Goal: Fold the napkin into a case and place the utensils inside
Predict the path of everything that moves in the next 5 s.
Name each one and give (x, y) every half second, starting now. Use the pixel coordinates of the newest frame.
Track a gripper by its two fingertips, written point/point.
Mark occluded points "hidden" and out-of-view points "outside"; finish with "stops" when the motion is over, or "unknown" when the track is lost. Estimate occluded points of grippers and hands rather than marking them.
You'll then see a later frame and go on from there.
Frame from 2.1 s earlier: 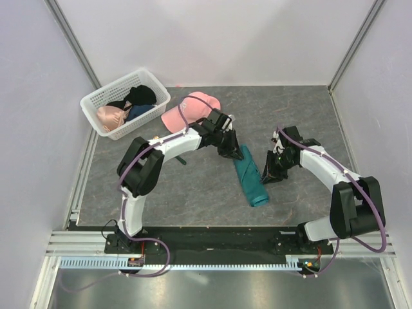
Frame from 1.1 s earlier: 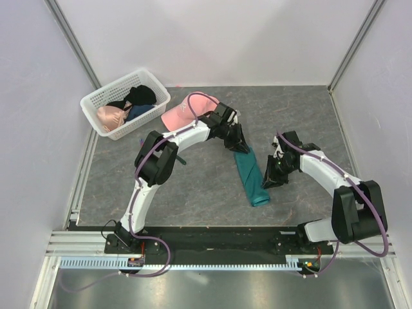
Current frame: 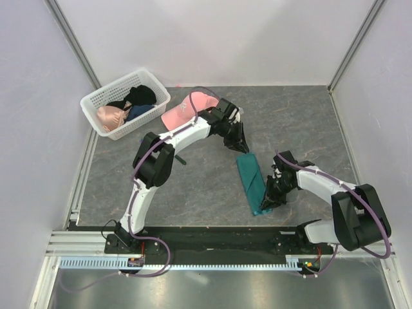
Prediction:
teal cloth napkin: (254, 184) (263, 164) (250, 176) (245, 180) (245, 180) (245, 180) (260, 163) (273, 140) (277, 126) stops
robot's left gripper: (247, 152)/(249, 152) (231, 160)/(233, 160) (222, 170)/(224, 169) (214, 166)/(216, 165) (206, 168)/(209, 167) (199, 171)/(202, 170) (200, 172)/(202, 170) (202, 172)/(205, 170) (185, 159)/(195, 155) (171, 158)/(182, 153) (164, 157)/(178, 150)
robot's right gripper: (261, 207)/(262, 208) (274, 184)/(276, 185) (249, 200)/(251, 201) (210, 170)/(218, 177) (242, 188)/(252, 189) (240, 189)/(250, 190) (255, 176)/(264, 180) (270, 142)/(279, 145) (270, 132)/(280, 136) (270, 128)/(274, 130) (267, 147)/(268, 148)

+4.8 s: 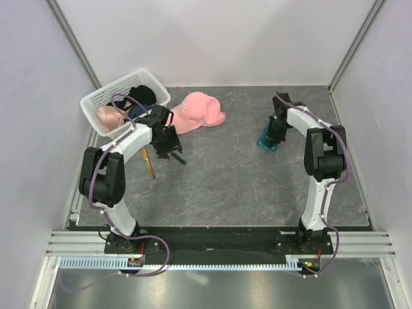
gold fork with green handle: (171, 153) (171, 153) (171, 153) (177, 157) (195, 168) (204, 177) (206, 182) (203, 178) (198, 183) (193, 192) (190, 194)
robot's left gripper: (169, 157)/(181, 152) (165, 158)/(177, 151) (169, 156)/(179, 150) (176, 154)/(176, 154) (201, 168)/(201, 168) (203, 181)/(203, 181) (208, 184)/(208, 184) (204, 181)/(209, 180) (198, 192)/(198, 192) (192, 204)/(192, 205) (189, 203)/(190, 204)
robot's right gripper: (268, 145)/(269, 146) (263, 144)/(270, 147) (264, 129)/(273, 133) (236, 143)/(253, 144) (210, 153)/(223, 156) (212, 155)/(221, 157) (214, 162)/(214, 162) (216, 154)/(216, 154) (221, 156)/(230, 152) (216, 177)/(219, 174) (210, 186)/(211, 185)

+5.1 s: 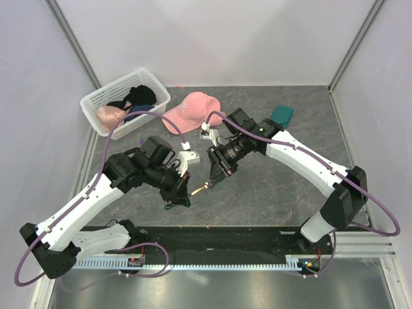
gold fork with green handle: (190, 195) (191, 195) (210, 180) (248, 159) (284, 152) (299, 146) (288, 141) (281, 138) (279, 136) stops
robot's left gripper: (190, 203)/(190, 204) (190, 206)/(191, 206) (186, 162)/(197, 168) (218, 143)/(218, 143) (256, 148)/(256, 148) (269, 140)/(269, 140) (265, 146)/(265, 146) stops
robot's right gripper: (209, 186)/(211, 185) (212, 186)/(213, 186) (222, 189)/(222, 189) (272, 165)/(272, 165) (304, 165)/(304, 165) (300, 154)/(300, 154) (289, 150)/(289, 150) (283, 149)/(283, 149) (280, 153)/(280, 153) (277, 151)/(277, 151) (275, 147)/(275, 147)

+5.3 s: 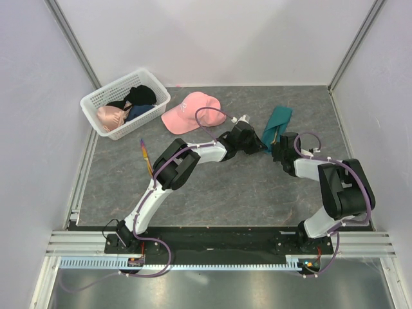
teal cloth napkin: (276, 129) (276, 129) (276, 130) (276, 131) (274, 134) (270, 140) stops
gold fork with green handle: (276, 135) (276, 133) (275, 133) (274, 133) (272, 138) (268, 144) (268, 144) (268, 144) (268, 144) (268, 144) hidden
iridescent knife: (147, 159) (147, 159) (147, 159) (147, 159) (147, 159) hidden (147, 159) (148, 159) (155, 162) (178, 172) (190, 179)
robot's left gripper: (267, 148)/(267, 148) (266, 148)/(266, 148) (267, 149)/(267, 149) (267, 149)/(267, 149) (263, 156)/(270, 154) (231, 145)/(240, 142) (144, 156)/(156, 151) (145, 165)/(153, 162) (156, 170)/(156, 170) (180, 180)/(180, 180) (192, 182)/(192, 182)
robot's right gripper: (274, 145)/(274, 145) (273, 143)/(273, 143) (272, 140)/(271, 144) (272, 135)/(270, 150) (272, 134)/(276, 152) (275, 147)/(291, 161) (252, 151)/(271, 158) (250, 152)/(269, 158) (234, 155)/(252, 158) (194, 158)/(209, 162) (183, 163)/(192, 166)

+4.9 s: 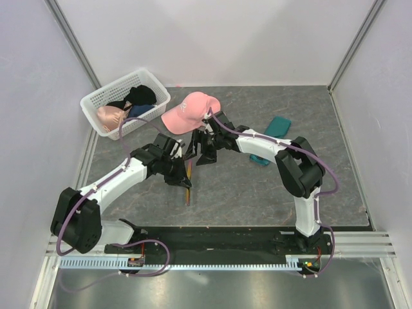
iridescent knife: (189, 182) (196, 172) (202, 164) (198, 166) (196, 179) (195, 193) (197, 197) (200, 201) (203, 201) (204, 201) (207, 204)
robot's left gripper: (190, 185)/(190, 185) (191, 179)/(200, 177) (205, 176)/(208, 175) (199, 184)/(201, 184) (196, 203)/(197, 203) (194, 209)/(196, 209) (195, 210)/(195, 210) (195, 213)/(195, 213) (197, 211)/(197, 211) stops
robot's right gripper: (185, 159)/(197, 164) (191, 164)/(191, 164) (197, 148)/(197, 148) (218, 151)/(234, 142) (221, 171)/(220, 147) (217, 183)/(211, 166) (213, 183)/(208, 174) (215, 192)/(210, 176) (218, 200)/(216, 184) (218, 199)/(217, 187) (220, 196)/(219, 191)

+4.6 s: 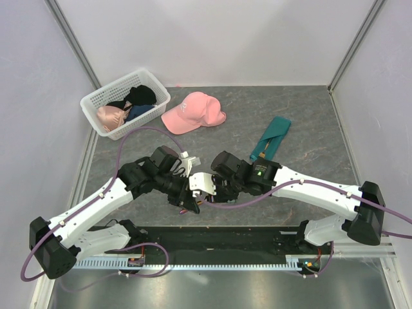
iridescent knife: (204, 201) (208, 205) (211, 210) (211, 219) (211, 228) (213, 215) (216, 201) (218, 189) (219, 184) (221, 183) (224, 180)
robot's left gripper: (199, 211)/(199, 211) (199, 208)/(201, 208) (184, 155)/(191, 152) (173, 181)/(182, 176) (149, 187)/(159, 179) (147, 187)/(157, 179) (164, 186)/(175, 177) (204, 195)/(213, 191) (213, 195)/(216, 193) (216, 195)/(216, 195) (219, 191)/(219, 191)
robot's right gripper: (219, 199)/(217, 188) (221, 196)/(220, 192) (227, 197)/(227, 197) (206, 213)/(211, 209) (201, 225)/(206, 220) (203, 223)/(204, 221) (208, 199)/(208, 199) (221, 178)/(221, 178) (220, 178)/(220, 178) (222, 179)/(222, 179) (223, 175)/(231, 180)

